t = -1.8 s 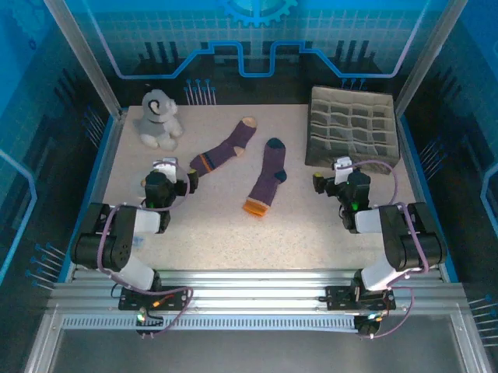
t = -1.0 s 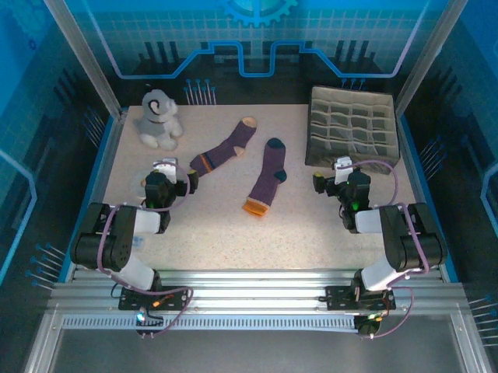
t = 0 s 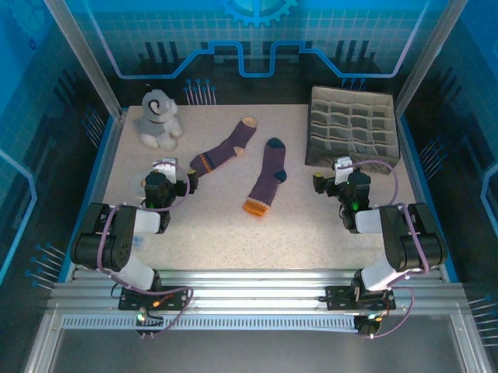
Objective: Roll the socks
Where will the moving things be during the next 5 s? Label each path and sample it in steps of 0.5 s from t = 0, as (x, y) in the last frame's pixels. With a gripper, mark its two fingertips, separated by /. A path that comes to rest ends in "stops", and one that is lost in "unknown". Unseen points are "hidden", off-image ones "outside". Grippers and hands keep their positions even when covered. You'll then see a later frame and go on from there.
purple sock with orange cuff and teal toe: (267, 177) (267, 177) (267, 177) (266, 179) (265, 182) (267, 183) (270, 190) stops
robot's left gripper: (163, 168)/(190, 170) (158, 161)/(185, 162) (176, 171)/(200, 173) (179, 178)/(201, 180) (186, 175)/(205, 179) (230, 194)/(241, 212) (249, 199)/(256, 218) (256, 202)/(262, 221) (263, 210)/(265, 221) (263, 215)/(265, 224) (264, 222)/(264, 222)
robot's right gripper: (320, 172)/(346, 169) (319, 158)/(344, 154) (255, 217)/(264, 202) (254, 218)/(260, 204) (254, 214)/(254, 214) (263, 214)/(263, 214) (268, 225)/(268, 225) (268, 225)/(268, 225) (269, 225)/(269, 225) stops

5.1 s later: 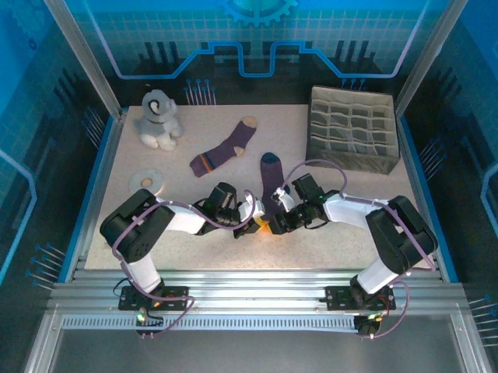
robot's left gripper: (264, 222)/(264, 222) (264, 220)/(264, 220) (267, 217)/(267, 217) (266, 216)/(266, 216) (259, 214)/(263, 219) (259, 202)/(261, 213) (267, 217)/(265, 224) (265, 212)/(263, 221) (267, 213)/(265, 217) (265, 220)/(265, 220) (267, 229)/(267, 229)
robot's right gripper: (269, 229)/(274, 227) (269, 230)/(276, 228) (273, 225)/(279, 223) (278, 220)/(279, 220) (278, 217)/(278, 217) (277, 217)/(277, 217) (277, 217)/(277, 217) (277, 218)/(277, 218) (278, 218)/(278, 218) (284, 218)/(293, 219) (301, 204)/(309, 202)

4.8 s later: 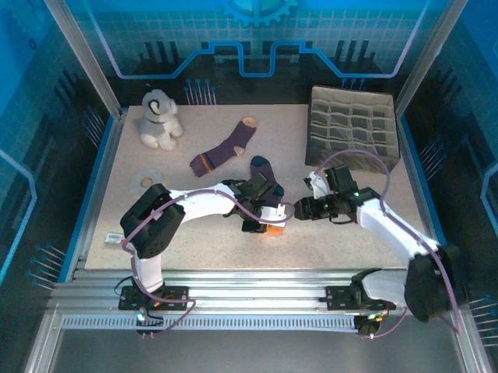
purple sock with orange cuff and teal toe: (268, 195) (264, 198) (260, 199) (258, 199) (257, 199) (255, 198) (255, 202) (256, 203) stops
robot's left gripper: (266, 226)/(266, 226) (268, 230)/(268, 230) (264, 228)/(264, 228) (264, 229)/(264, 229) (264, 229)/(264, 229) (260, 226)/(261, 228) (241, 219)/(244, 221) (230, 208)/(234, 210) (243, 220)/(248, 227) (250, 220)/(255, 226) (254, 221)/(256, 223)
robot's right gripper: (294, 210)/(303, 210) (299, 206)/(306, 200) (286, 228)/(291, 215) (273, 236)/(274, 223) (271, 235)/(271, 223) (269, 225)/(269, 225) (263, 236)/(263, 236) (258, 238)/(258, 238) (262, 233)/(262, 233) stops

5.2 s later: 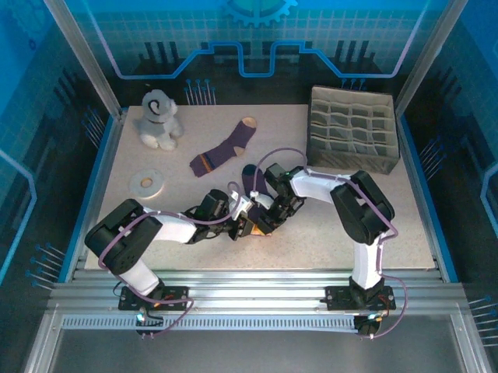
robot's left gripper: (253, 222)/(254, 223) (253, 220)/(255, 222) (256, 218)/(258, 219) (257, 217)/(258, 218) (251, 207)/(255, 212) (253, 215)/(254, 228) (258, 215)/(256, 228) (257, 221)/(257, 221) (257, 225)/(257, 225) (264, 226)/(264, 226) (262, 231)/(262, 231)
robot's right gripper: (261, 233)/(265, 230) (267, 222)/(274, 218) (267, 222)/(274, 221) (269, 219)/(274, 218) (271, 219)/(275, 219) (270, 219)/(274, 219) (270, 219)/(274, 219) (270, 220)/(274, 219) (280, 203)/(287, 200) (292, 204)/(300, 195) (282, 223)/(288, 211)

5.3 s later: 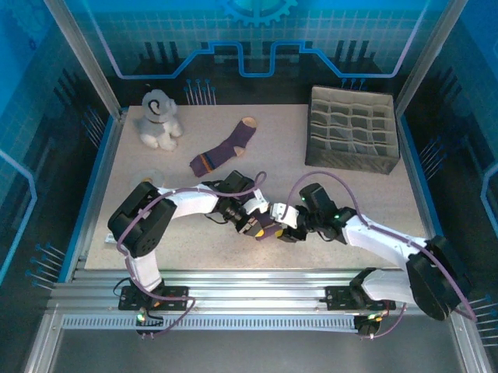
robot's left gripper: (262, 231)/(262, 231) (260, 230)/(260, 230) (257, 230)/(258, 230) (246, 208)/(248, 210) (262, 204)/(262, 204) (262, 200)/(263, 200) (254, 192)/(257, 192) (236, 194)/(239, 196) (247, 221)/(251, 228) (252, 224)/(255, 232) (257, 227)/(257, 227)
robot's right gripper: (276, 231)/(279, 218) (272, 235)/(272, 222) (270, 230)/(270, 230) (269, 236)/(269, 236) (267, 238)/(267, 238) (262, 240)/(262, 240) (265, 236)/(265, 236) stops

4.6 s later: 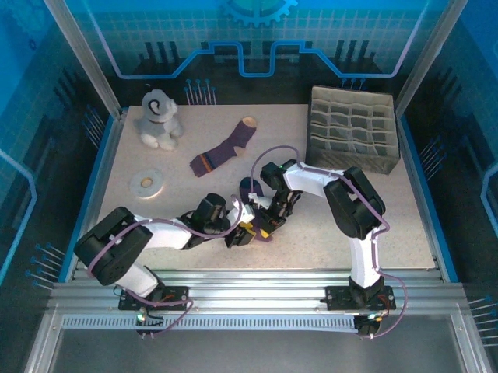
purple sock with orange cuff and teal toe: (255, 210) (257, 209) (259, 207) (260, 206) (260, 205) (260, 205) (260, 205) (260, 208) (261, 213) (263, 215) (265, 218)
robot's left gripper: (253, 225)/(256, 232) (257, 227)/(257, 227) (259, 224)/(259, 224) (257, 222)/(257, 222) (260, 222)/(260, 222) (260, 221)/(260, 221) (259, 222)/(259, 222) (252, 221)/(255, 222) (239, 212)/(242, 214) (243, 219)/(247, 229) (256, 225)/(258, 238)
robot's right gripper: (266, 235)/(266, 235) (266, 236)/(269, 235) (267, 226)/(274, 223) (277, 216)/(284, 210) (276, 233)/(280, 217) (270, 232)/(271, 216) (268, 230)/(269, 223) (267, 232)/(267, 230) (267, 238)/(267, 237) (268, 239)/(268, 239) (270, 242)/(271, 241)

